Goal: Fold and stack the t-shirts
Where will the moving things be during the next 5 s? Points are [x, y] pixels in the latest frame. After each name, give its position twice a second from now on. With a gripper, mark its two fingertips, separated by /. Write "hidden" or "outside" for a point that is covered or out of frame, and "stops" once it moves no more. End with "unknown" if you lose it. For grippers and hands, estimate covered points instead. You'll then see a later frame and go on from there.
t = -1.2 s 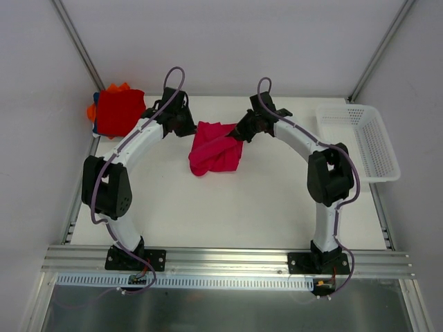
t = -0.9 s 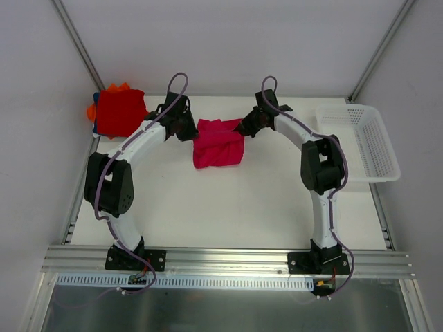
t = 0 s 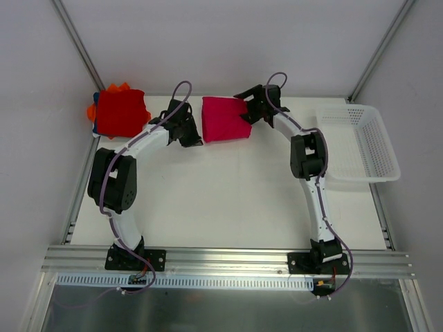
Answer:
pink t-shirt: [226, 120] [225, 120] [225, 120] [225, 120] [227, 120] [229, 120] [207, 116] [183, 111] [158, 106] [137, 95] [125, 85]
robot's left gripper: [202, 143]/[202, 143] [199, 150]/[199, 150] [178, 154]/[194, 143] [185, 139]/[198, 127] [213, 124]/[221, 117] [218, 123]/[219, 123] [191, 118]/[191, 118] [176, 106]/[177, 106] [154, 102]/[155, 102] [131, 87]/[133, 87] [109, 79]/[111, 79]
robot's right gripper: [235, 97]/[241, 115] [248, 75]/[257, 92] [272, 119]/[287, 133] [292, 136]/[308, 149] [294, 142]/[311, 154] [295, 149]/[313, 160] [297, 155]/[314, 166] [297, 160]/[313, 172] [293, 163]/[308, 176] [286, 168]/[301, 180] [282, 166]/[297, 178]

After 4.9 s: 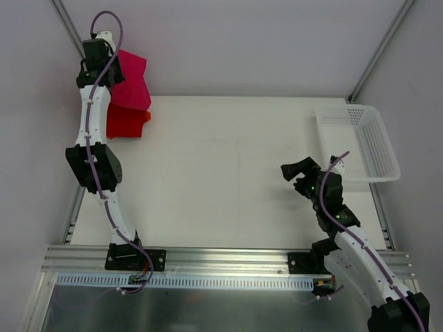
pink t-shirt: [129, 82] [114, 94] [105, 108] stops
robot's left gripper: [118, 75]/[119, 75] [99, 90]/[100, 90] [75, 110]/[95, 98] [76, 117]/[95, 102] [125, 92]/[147, 88] [135, 96]/[156, 94] [194, 82]/[217, 87] [117, 117]/[151, 120] [136, 151]/[165, 157] [123, 159]/[152, 159] [117, 163]/[146, 161]
robot's right gripper: [283, 166]/[297, 178] [281, 166]/[295, 179] [276, 166]/[290, 179] [275, 166]/[289, 178] [279, 170]/[292, 181] [279, 171]/[293, 184] [281, 172]/[294, 184] [281, 177]/[302, 181] [278, 238]/[256, 203] [249, 203]/[272, 187] [288, 194]/[316, 188]

